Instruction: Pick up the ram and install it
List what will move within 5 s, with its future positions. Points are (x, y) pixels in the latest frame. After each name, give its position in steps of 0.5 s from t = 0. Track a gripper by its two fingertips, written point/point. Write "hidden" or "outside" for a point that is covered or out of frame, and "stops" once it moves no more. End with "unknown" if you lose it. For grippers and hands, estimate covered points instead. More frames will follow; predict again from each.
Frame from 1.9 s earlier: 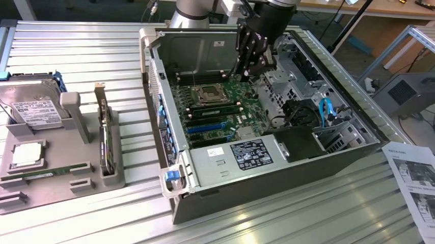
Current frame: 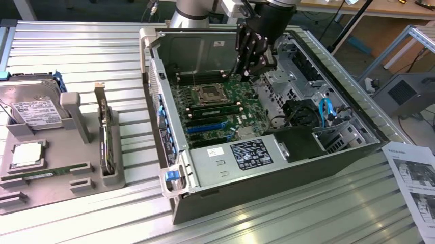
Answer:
gripper: (242, 76)/(246, 83) (244, 79)/(244, 80) (244, 79)/(244, 79) (244, 79)/(244, 79) (250, 79)/(250, 79) (254, 78)/(254, 78) (254, 78)/(254, 78) (253, 80)/(253, 80) (252, 82)/(252, 82) (251, 84)/(251, 85) (250, 86)/(251, 86)

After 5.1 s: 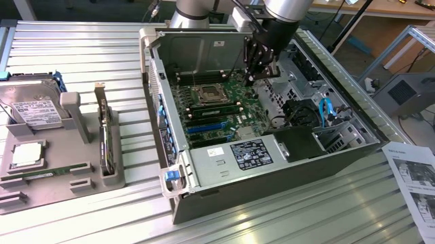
gripper: (250, 86)/(250, 87) (250, 87)/(250, 87) (252, 87)/(252, 87) (254, 86)/(254, 87) (254, 88)/(254, 88) (252, 91)/(252, 91) (252, 93)/(252, 93) (251, 94)/(251, 94) (251, 95)/(251, 95) (250, 96)/(250, 97) (249, 98)/(249, 99)

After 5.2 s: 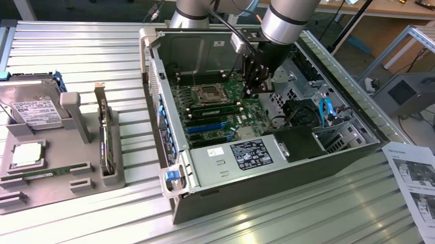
gripper: (249, 99)/(249, 99) (249, 99)/(249, 99) (248, 101)/(248, 101) (247, 103)/(247, 103) (247, 104)/(247, 104) (246, 106)/(246, 106) (244, 106)/(244, 107) stops

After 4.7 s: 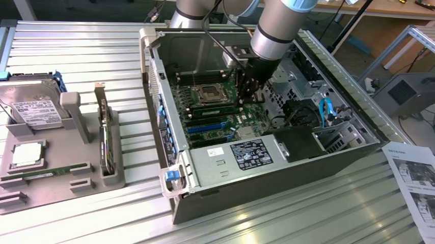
gripper: (242, 108)/(242, 108) (242, 109)/(242, 109) (242, 109)/(242, 109) (242, 108)/(242, 108) (243, 107)/(243, 107) (243, 106)/(243, 106) (243, 106)/(243, 106) (242, 106)/(242, 106) (238, 107)/(238, 107) (233, 108)/(233, 108) (229, 108)/(229, 108)

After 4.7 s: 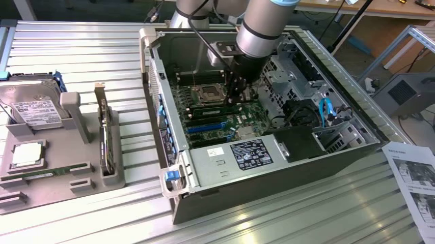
gripper: (231, 108)/(231, 108) (227, 108)/(227, 109) (223, 109)/(223, 109) (219, 110)/(219, 110) (215, 110)/(216, 110) (209, 111)/(209, 111) (206, 112)/(206, 112) (207, 112)/(207, 112) (210, 111)/(210, 111) (213, 111)/(213, 111) (215, 110)/(215, 111)

